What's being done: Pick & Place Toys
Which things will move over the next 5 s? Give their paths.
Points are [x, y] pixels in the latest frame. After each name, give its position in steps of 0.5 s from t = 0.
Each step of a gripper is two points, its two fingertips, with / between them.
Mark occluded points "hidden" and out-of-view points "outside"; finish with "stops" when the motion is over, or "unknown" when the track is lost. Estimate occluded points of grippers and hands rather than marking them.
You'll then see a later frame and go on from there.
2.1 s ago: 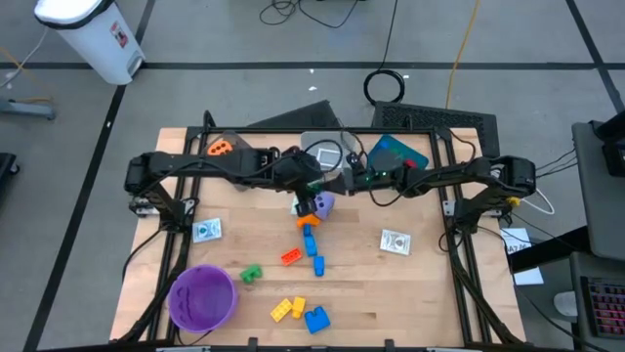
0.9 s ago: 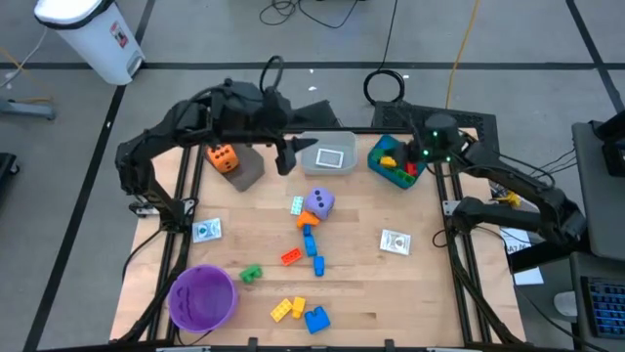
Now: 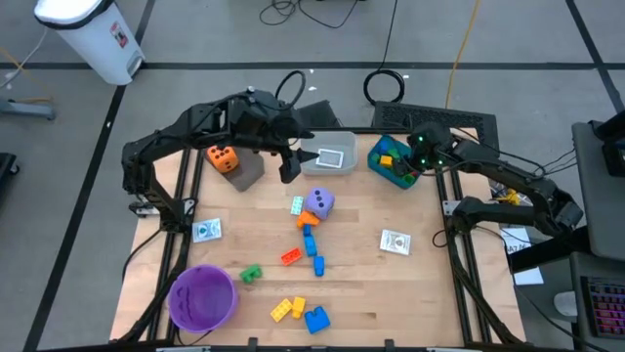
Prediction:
robot's left gripper: [314, 136]/[319, 155] [297, 149]/[301, 167] [286, 189]/[289, 206] [268, 234]/[274, 251] [247, 256]/[255, 271] [245, 259]/[252, 273] [245, 260]/[252, 274] [246, 264]/[250, 271] [259, 260]/[261, 264] [298, 230]/[299, 230] [301, 207]/[303, 211]
robot's right gripper: [396, 165]/[402, 163] [381, 163]/[389, 160] [363, 153]/[366, 150] [361, 161]/[364, 157] [361, 161]/[365, 157] [361, 161]/[365, 157] [361, 161]/[365, 157] [361, 162]/[365, 158] [361, 161]/[365, 157] [355, 165]/[356, 158] [353, 173]/[354, 166]

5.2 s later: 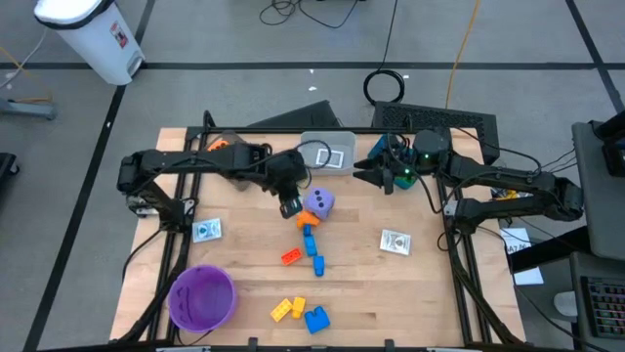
green toy block: hidden [296, 179] [295, 179] [294, 179] [294, 179] hidden hidden [332, 172] [335, 171] [343, 166] [355, 159]
robot's left gripper: [297, 189]/[299, 196] [293, 173]/[301, 188] [287, 171]/[297, 188] [289, 172]/[297, 187] [292, 178]/[296, 185] [288, 180]/[291, 185] [289, 178]/[290, 182] [322, 169]/[323, 173] [334, 171]/[334, 175] [336, 170]/[336, 174] [337, 165]/[338, 177]
robot's right gripper: [353, 173]/[354, 166] [354, 176]/[354, 168] [354, 177]/[355, 168] [354, 174]/[355, 165] [354, 174]/[355, 166] [354, 174]/[355, 165] [354, 174]/[355, 166] [336, 176]/[337, 166] [335, 168]/[334, 158] [335, 168]/[334, 163] [352, 159]/[353, 154]

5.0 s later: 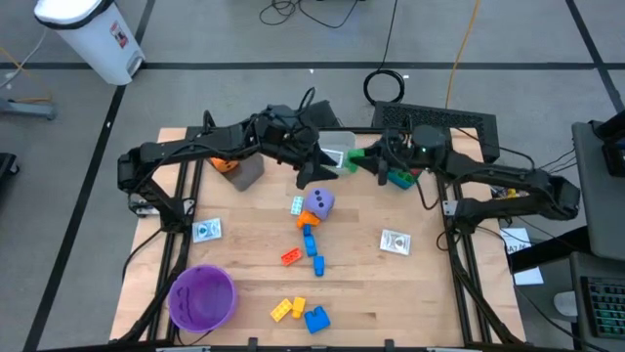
green toy block: [355, 159] [377, 157] stops
robot's left gripper: [337, 165]/[338, 177] [345, 169]/[342, 190] [344, 169]/[344, 188] [345, 169]/[345, 187] [345, 170]/[346, 186] [349, 170]/[348, 185] [333, 185]/[333, 202] [284, 213]/[288, 232] [232, 218]/[236, 237] [204, 223]/[204, 242] [209, 221]/[211, 238]
robot's right gripper: [352, 159]/[353, 154] [373, 156]/[377, 153] [387, 157]/[392, 154] [387, 159]/[396, 153] [373, 154]/[380, 151] [356, 156]/[358, 152] [350, 178]/[350, 171] [347, 197]/[347, 187] [342, 203]/[344, 193] stops

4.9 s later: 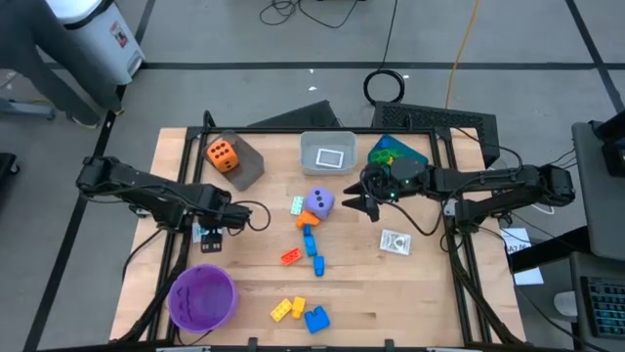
light blue card box: [207, 230] [207, 230] [207, 230] [207, 230] [207, 230] [207, 232] [216, 231] [241, 228] [275, 223] stops
robot's left gripper: [209, 221]/[210, 239] [208, 220]/[210, 237] [208, 219]/[211, 242] [209, 216]/[212, 236] [211, 216]/[213, 236] [208, 224]/[210, 243] [217, 225]/[222, 243] [269, 216]/[274, 233] [269, 207]/[271, 227] [278, 205]/[268, 223] [282, 211]/[267, 226]

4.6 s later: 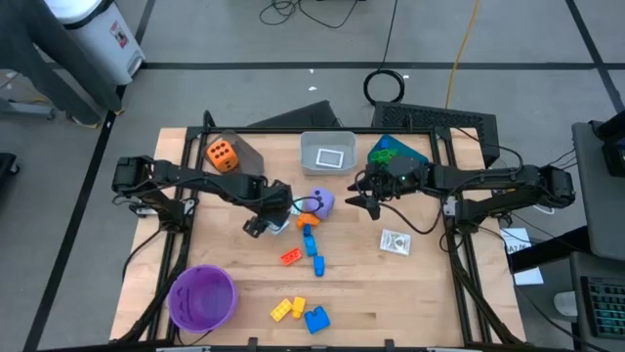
light blue card box: [276, 222] [276, 223] [275, 224] [274, 225] [276, 223] [281, 217] hidden hidden hidden [329, 159] [330, 161]
robot's left gripper: [282, 206]/[270, 224] [282, 212]/[267, 226] [276, 215]/[261, 229] [275, 219]/[260, 233] [272, 221]/[265, 230] [280, 218]/[278, 221] [305, 179]/[304, 184] [322, 145]/[322, 150] [331, 149]/[331, 153] [332, 153]/[332, 158] [335, 144]/[337, 157]
robot's right gripper: [345, 200]/[347, 189] [345, 200]/[348, 190] [345, 201]/[348, 190] [345, 201]/[348, 190] [345, 201]/[348, 190] [345, 201]/[348, 190] [345, 201]/[348, 190] [350, 189]/[353, 179] [362, 192]/[366, 182] stops

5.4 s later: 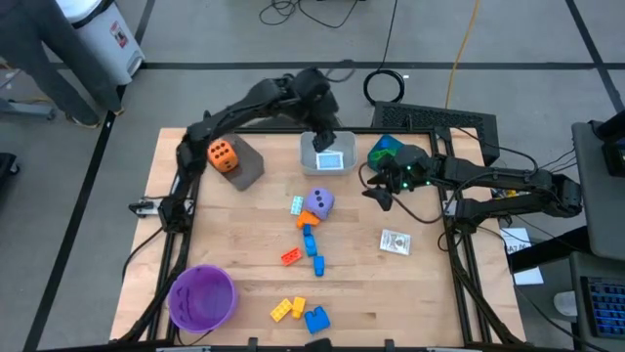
gray and white card box: [395, 242] [395, 242] [395, 242] [395, 242] [395, 242] [395, 242] [395, 242] [395, 242] [395, 241] [392, 240] [382, 240]
robot's left gripper: [331, 126]/[336, 139] [345, 139]/[348, 149] [386, 136]/[391, 145] [373, 110]/[381, 109] [375, 114]/[382, 114] [357, 154]/[363, 160] [322, 168]/[325, 177] [324, 172]/[326, 182] [324, 178]/[327, 187] stops
robot's right gripper: [362, 193]/[367, 183] [352, 170]/[354, 162] [386, 176]/[386, 164] [400, 216]/[393, 206] [401, 222]/[394, 212] [379, 218]/[375, 210] [392, 243]/[390, 228] [397, 242]/[399, 225] [396, 251]/[397, 228] [395, 253]/[396, 230] [396, 246]/[394, 228]

